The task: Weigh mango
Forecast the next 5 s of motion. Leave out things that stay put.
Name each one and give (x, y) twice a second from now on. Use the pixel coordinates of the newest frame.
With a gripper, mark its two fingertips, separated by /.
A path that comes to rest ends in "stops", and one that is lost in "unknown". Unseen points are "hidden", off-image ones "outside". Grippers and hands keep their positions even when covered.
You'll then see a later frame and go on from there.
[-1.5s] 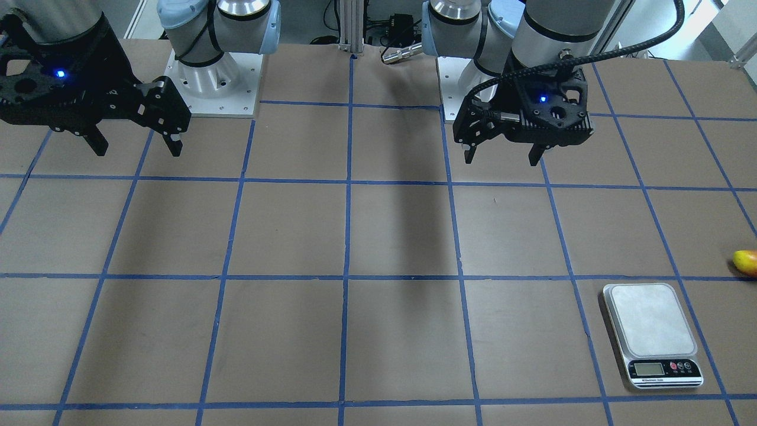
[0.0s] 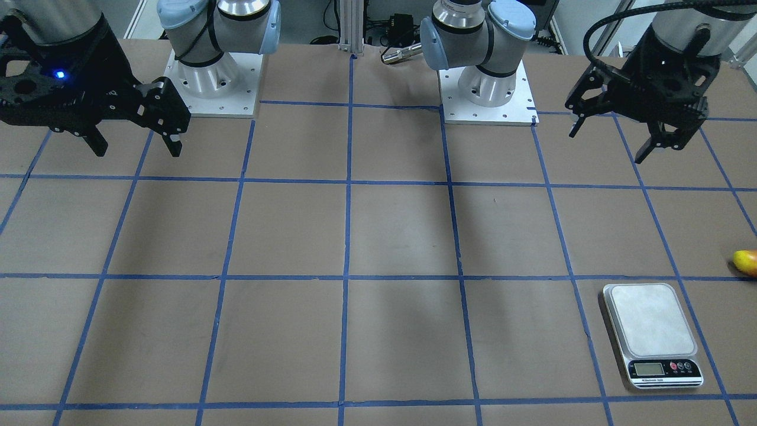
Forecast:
robot's left gripper: (634, 159)/(575, 135) (734, 155)/(678, 125) outside/(754, 141) outside outside outside outside outside/(750, 250) outside/(745, 251) outside/(749, 260) outside

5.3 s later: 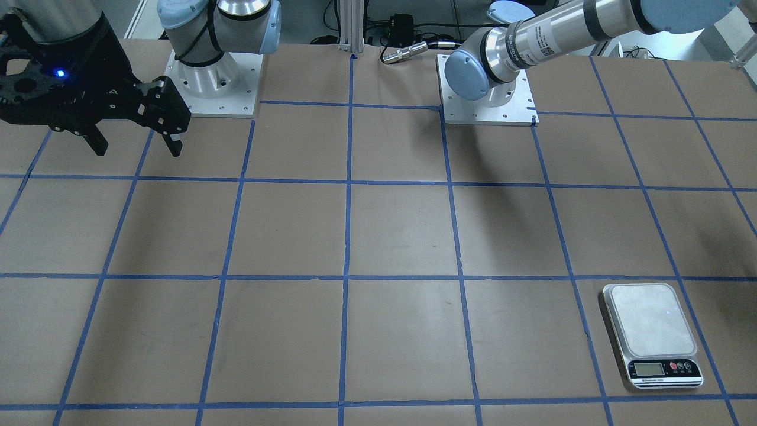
red-yellow mango: hidden hidden (716, 316) (687, 322) (668, 325) stops
robot's left gripper: outside outside/(754, 289) (712, 342)/(699, 313) (676, 345)/(664, 317) (667, 345)/(655, 317) (665, 346)/(652, 314) (691, 338)/(670, 294) (720, 277)/(694, 230) (727, 194)/(693, 149) (713, 166)/(664, 127) (626, 167)/(570, 139)

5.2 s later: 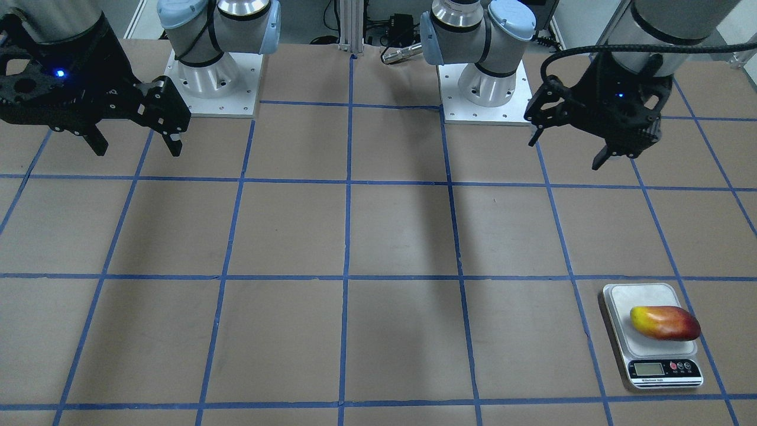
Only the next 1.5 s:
robot's left gripper: (593, 165)/(535, 142) (543, 149)/(484, 142) (545, 156)/(485, 150) (546, 156)/(485, 151)

